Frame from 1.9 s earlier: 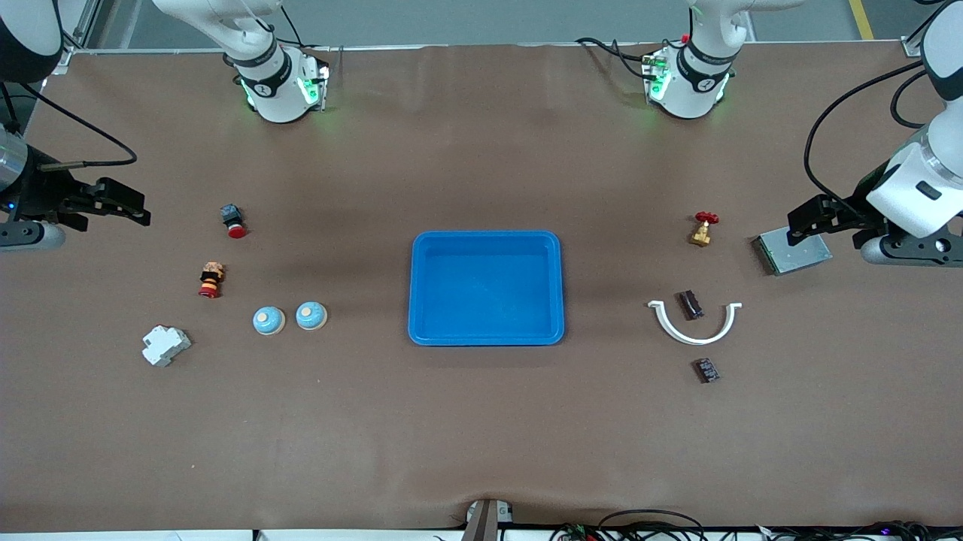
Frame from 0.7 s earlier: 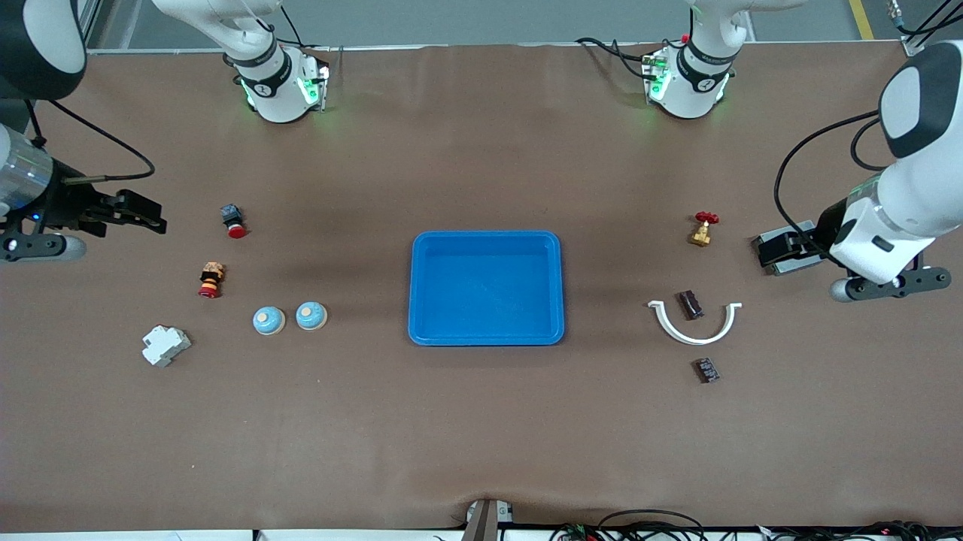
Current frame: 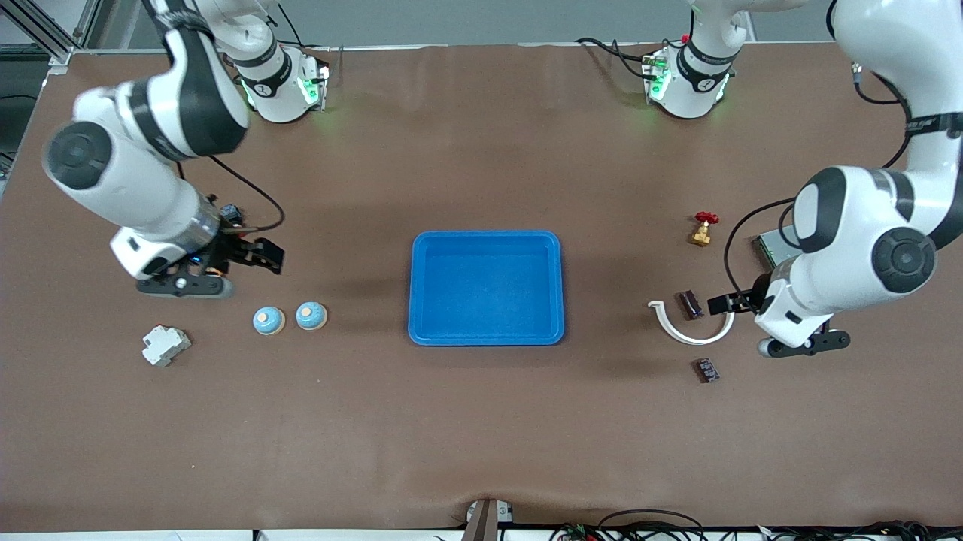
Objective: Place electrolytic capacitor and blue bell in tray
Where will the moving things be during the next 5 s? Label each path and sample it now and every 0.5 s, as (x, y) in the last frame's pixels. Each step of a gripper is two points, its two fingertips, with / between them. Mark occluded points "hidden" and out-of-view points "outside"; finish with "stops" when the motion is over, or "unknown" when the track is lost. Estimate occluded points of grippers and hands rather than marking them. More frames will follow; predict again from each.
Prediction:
blue bell: (311, 316) (311, 316) (311, 316) (311, 316) (311, 316) (311, 316) (310, 315) (293, 315) (239, 325) (211, 334) (231, 334)
dark electrolytic capacitor: (689, 304) (689, 304) (689, 304) (689, 304) (689, 304) (689, 304) (691, 307) (677, 302) (593, 286) (546, 277) hidden
robot's left gripper: (715, 307)/(760, 300) (694, 314)/(733, 303) (684, 313)/(720, 297) (678, 311)/(713, 296) (675, 310)/(710, 295) (679, 307)/(700, 298) (684, 309)/(695, 303) (688, 298)/(699, 290) (595, 273)/(605, 264) (536, 272)/(544, 262) (529, 283)/(537, 274)
robot's right gripper: (226, 267)/(275, 268) (269, 301)/(313, 301) (283, 311)/(323, 312) (288, 313)/(326, 314) (291, 312)/(329, 314) (292, 313)/(330, 315) (298, 315)/(326, 316) (278, 311)/(306, 312) (195, 329)/(225, 325) (194, 337)/(223, 332) (211, 339)/(238, 334)

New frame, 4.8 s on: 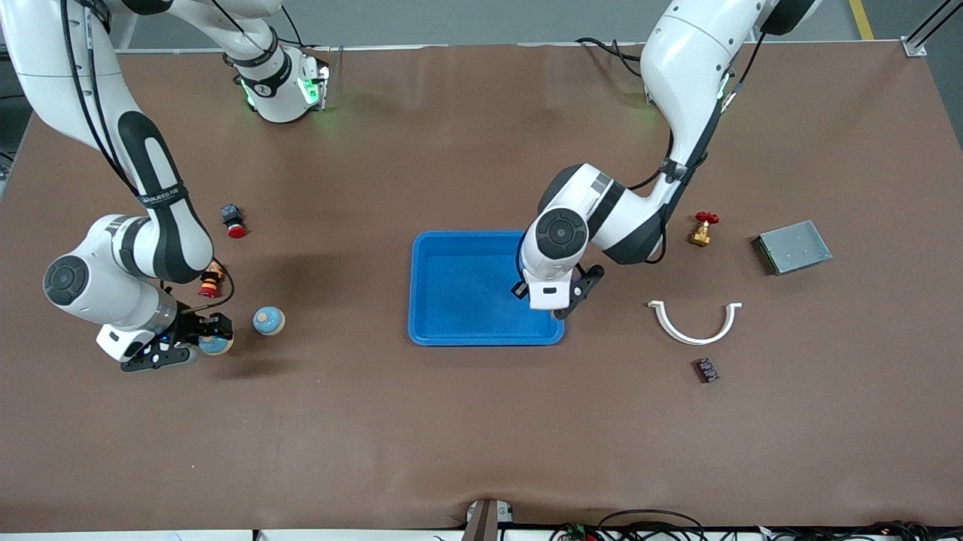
blue bell: (215, 340) (267, 321) (357, 280) (413, 262) (437, 263) (446, 267) stops
robot's left gripper: (529, 282)/(537, 273) (524, 282)/(532, 272) (521, 278)/(529, 269) (519, 277)/(529, 266) (507, 283)/(533, 255) (573, 300)/(607, 272) (671, 328)/(711, 305) (720, 352)/(761, 334) (701, 364)/(740, 347) (703, 374)/(742, 358) (708, 374)/(748, 361)
robot's right gripper: (201, 341)/(229, 336) (257, 317)/(285, 317) (351, 271)/(379, 277) (402, 253)/(429, 262) (427, 254)/(452, 263) (436, 262)/(459, 272) (432, 263)/(461, 276) (402, 270)/(438, 285) (346, 290)/(387, 301) (306, 309)/(348, 316) (260, 324)/(301, 325)

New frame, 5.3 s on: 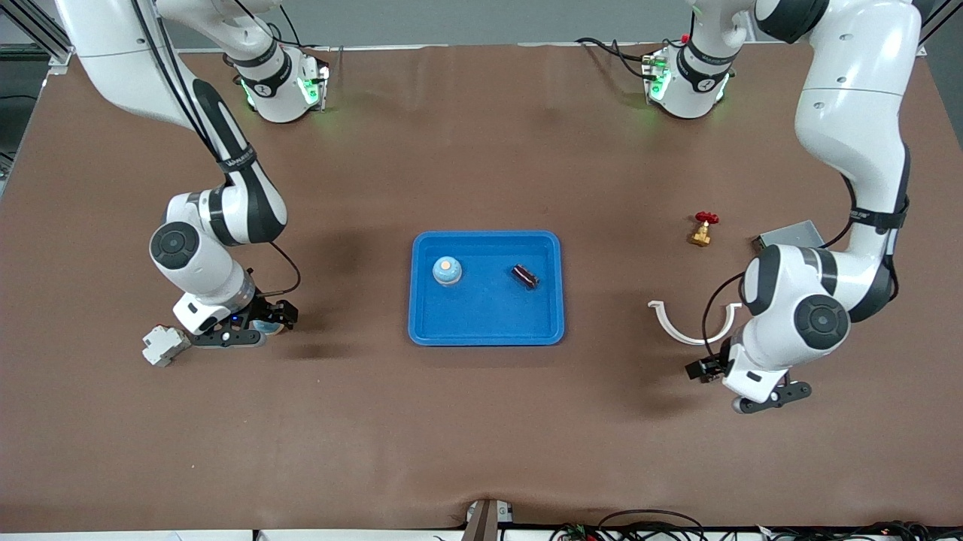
blue bell: (268, 320) (268, 320) (270, 321) (274, 321) (277, 322) (349, 309) (423, 297) (438, 302) (442, 305) stops
dark electrolytic capacitor: (706, 370) (706, 370) (705, 371) (704, 372) (703, 373) (703, 368) (610, 345) (547, 326) (521, 320) (518, 319) hidden
robot's left gripper: (694, 371)/(734, 359) (681, 366)/(719, 355) (685, 372)/(722, 360) (691, 372)/(718, 363) (697, 372)/(710, 367) (697, 369)/(710, 363) (606, 345)/(619, 336) (540, 320)/(552, 311) (526, 320)/(537, 311) (518, 314)/(529, 305) (520, 315)/(531, 306)
robot's right gripper: (247, 327)/(288, 325) (243, 322)/(282, 321) (248, 320)/(285, 319) (253, 321)/(285, 319) (264, 323)/(290, 321) (336, 306)/(362, 311) (414, 290)/(439, 299) (431, 293)/(456, 302) (430, 299)/(454, 309) stops

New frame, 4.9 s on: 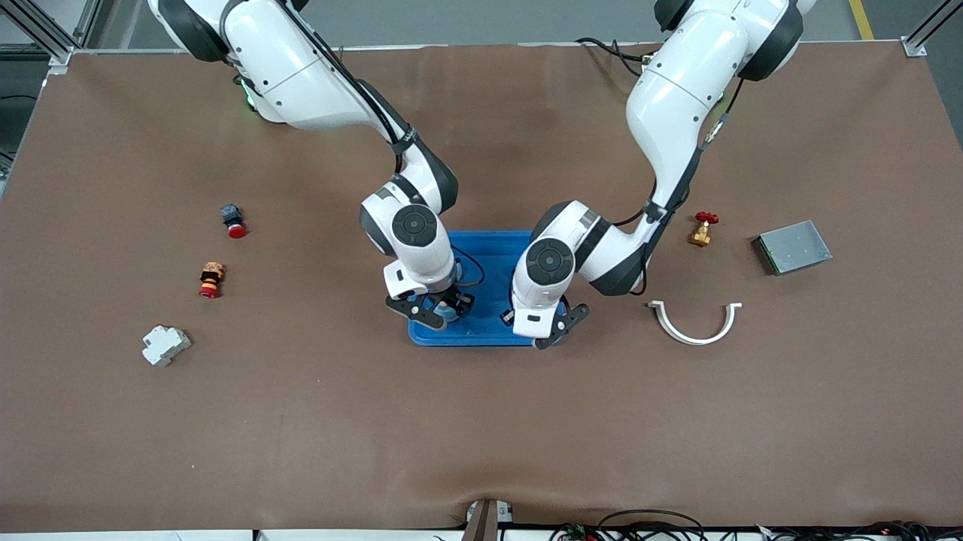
robot's left gripper: (519, 314)/(530, 306) (517, 321)/(539, 305) (518, 321)/(552, 300) (591, 310)/(637, 296) (703, 287)/(754, 284) (740, 282)/(792, 283) (766, 291)/(822, 291) (796, 275)/(857, 275) (780, 263)/(842, 265) (786, 264)/(847, 265) (789, 264)/(851, 265)
robot's right gripper: (436, 301)/(460, 311) (435, 302)/(459, 313) (435, 304)/(458, 314) (435, 305)/(458, 315) (427, 303)/(462, 318) (420, 295)/(458, 312) (367, 297)/(411, 311) (254, 304)/(304, 309) (177, 296)/(231, 298) (140, 264)/(197, 268) (99, 233)/(158, 236)

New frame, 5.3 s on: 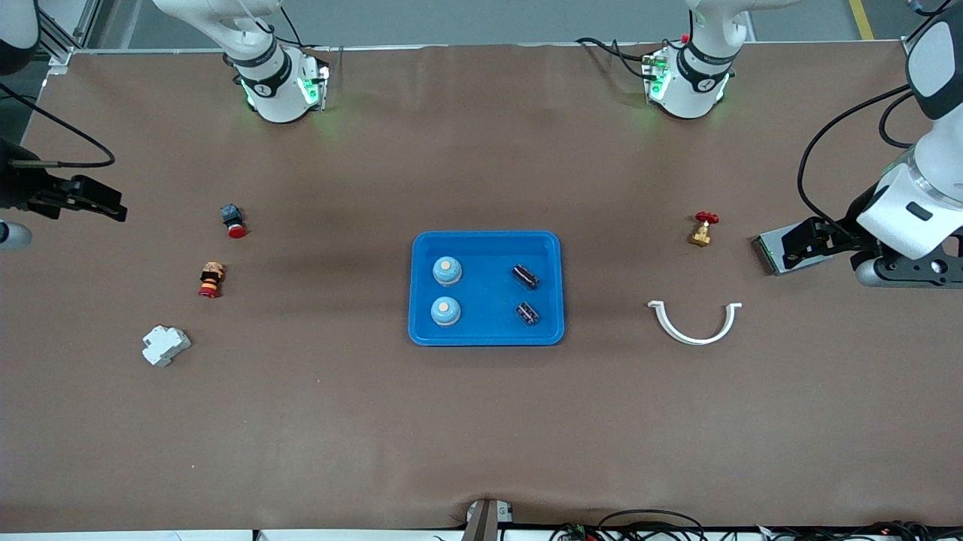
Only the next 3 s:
robot's right gripper: (62, 213)/(123, 215) (37, 198)/(95, 200) (22, 182)/(83, 183) (32, 177)/(96, 176) (38, 177)/(103, 176) (44, 180)/(108, 179) (48, 182)/(112, 180)

